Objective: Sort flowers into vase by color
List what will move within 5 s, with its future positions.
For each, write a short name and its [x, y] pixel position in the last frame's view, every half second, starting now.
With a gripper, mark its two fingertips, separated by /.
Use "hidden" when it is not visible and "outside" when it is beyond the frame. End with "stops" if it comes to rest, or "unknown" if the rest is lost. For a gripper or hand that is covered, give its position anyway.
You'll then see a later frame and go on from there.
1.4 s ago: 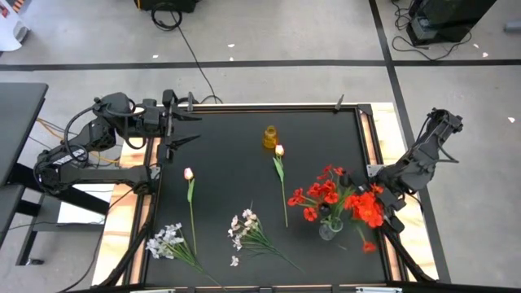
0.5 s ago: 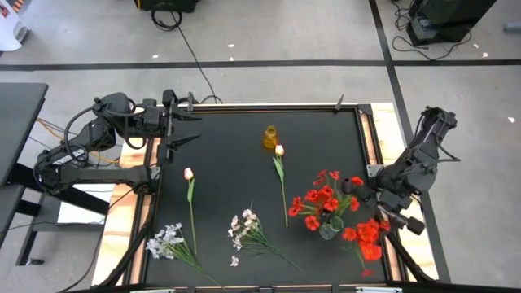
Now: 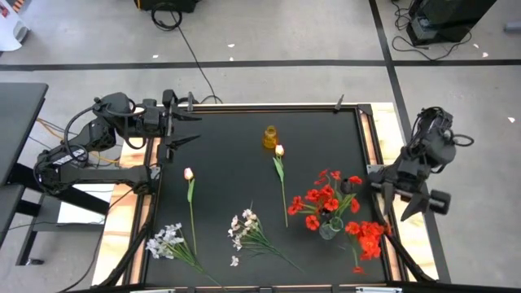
dense red flower bunch: [361, 241] [358, 236] [355, 231] [353, 225] stops
robot's right gripper: [400, 222]/[384, 216] [397, 192]/[382, 185] [373, 154]/[368, 147] [333, 114]/[336, 109] [282, 110]/[286, 107] [268, 103]/[273, 102] [273, 135]/[278, 134] [273, 159]/[281, 157] [274, 170]/[287, 166] [279, 172]/[286, 170] [283, 170]/[283, 170]

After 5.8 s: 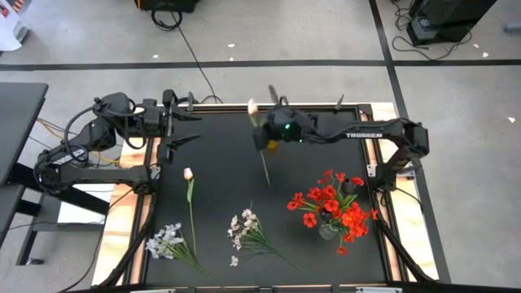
pink tulip: [260, 139] [265, 100] [266, 104] [267, 107] [268, 111] [264, 110] stops
robot's right gripper: [255, 130]/[256, 130] [261, 88]/[261, 88] [262, 89]/[262, 89] [263, 98]/[264, 97] [265, 104]/[268, 102] [261, 126]/[268, 122] [258, 145]/[263, 142] [247, 159]/[252, 157] [224, 174]/[231, 174] [237, 194]/[244, 191] [252, 217]/[258, 211]

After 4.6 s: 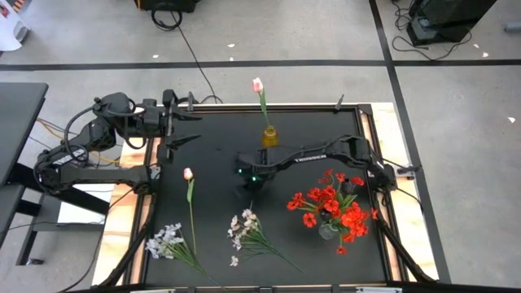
pale pink blossom bunch: [256, 240] [256, 240] [256, 240] [256, 240] [256, 242] [253, 245] [215, 210] [200, 166] [201, 130] [208, 136] [251, 104]
robot's right gripper: [242, 200]/[249, 196] [255, 223]/[260, 216] [260, 234]/[265, 221] [265, 248]/[268, 232] [267, 248]/[268, 238] [264, 247]/[264, 245] [224, 222]/[224, 221] [209, 169]/[209, 169] [213, 134]/[214, 134] [217, 134]/[217, 133] [253, 108]/[253, 108]

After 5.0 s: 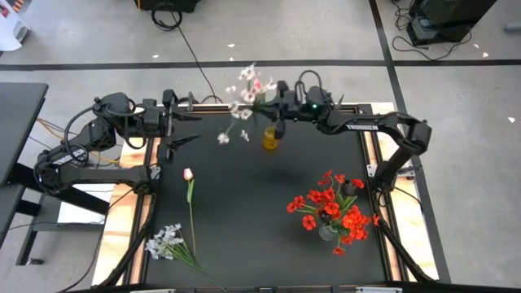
pale pink blossom bunch: [251, 104] [263, 96] [262, 99] [259, 110] [252, 124] stops
robot's left gripper: [202, 120]/[200, 136] [202, 120]/[200, 136] [201, 120]/[200, 136] [202, 120]/[200, 136] [202, 120]/[200, 136] [202, 120]/[200, 136] [202, 120]/[200, 136] [202, 121]/[199, 135] [209, 118]/[205, 129] [209, 122]/[213, 128] [195, 158]/[204, 157]
robot's right gripper: [253, 108]/[253, 108] [268, 98]/[268, 97] [267, 102]/[267, 102] [268, 102]/[269, 99] [268, 112]/[271, 106] [272, 128]/[275, 123] [263, 147]/[266, 142] [261, 149]/[263, 145] stops

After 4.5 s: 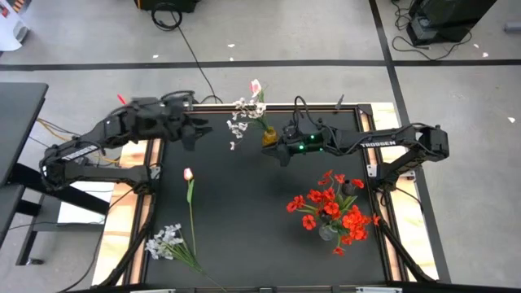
pink tulip: [191, 206] [191, 206] [191, 206] [191, 206] [191, 206] [193, 205] [203, 199] [225, 177] [238, 168] [250, 159] [257, 152]
robot's left gripper: [209, 122]/[213, 128] [195, 158]/[204, 157] [188, 168]/[197, 167] [187, 185]/[194, 185] [188, 189]/[196, 188] [191, 188]/[193, 188] [210, 181]/[210, 181] [230, 165]/[230, 166] [229, 161]/[229, 162] [246, 147]/[246, 148] [262, 145]/[262, 146]
robot's right gripper: [261, 151]/[263, 148] [262, 152]/[264, 148] [266, 158]/[268, 154] [268, 160]/[270, 156] [268, 161]/[271, 156] [269, 159]/[271, 155] [266, 155]/[268, 151] [262, 155]/[262, 151] [260, 161]/[259, 156] [256, 161]/[256, 153] [254, 155]/[254, 146]

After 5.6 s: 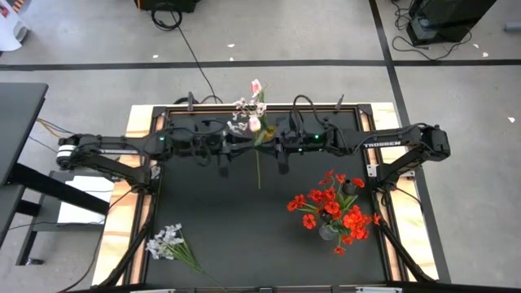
pink tulip: [257, 148] [283, 109] [278, 106] [273, 103] [267, 115] [266, 125] [264, 130] stops
robot's left gripper: [253, 141]/[254, 148] [219, 130]/[219, 142] [201, 130]/[201, 142] [202, 131]/[202, 143] [202, 131]/[202, 143] [202, 131]/[202, 143] [202, 130]/[202, 142] [203, 114]/[202, 126] [223, 136]/[226, 141] [210, 184]/[218, 183] [192, 224]/[202, 224]
robot's right gripper: [254, 147]/[254, 146] [281, 105]/[281, 105] [275, 97]/[275, 96] [271, 96]/[271, 96] [268, 112]/[271, 110] [280, 133]/[286, 129] [286, 136]/[291, 131] [284, 137]/[290, 134] [283, 136]/[289, 134] [283, 134]/[289, 132] [284, 131]/[290, 128]

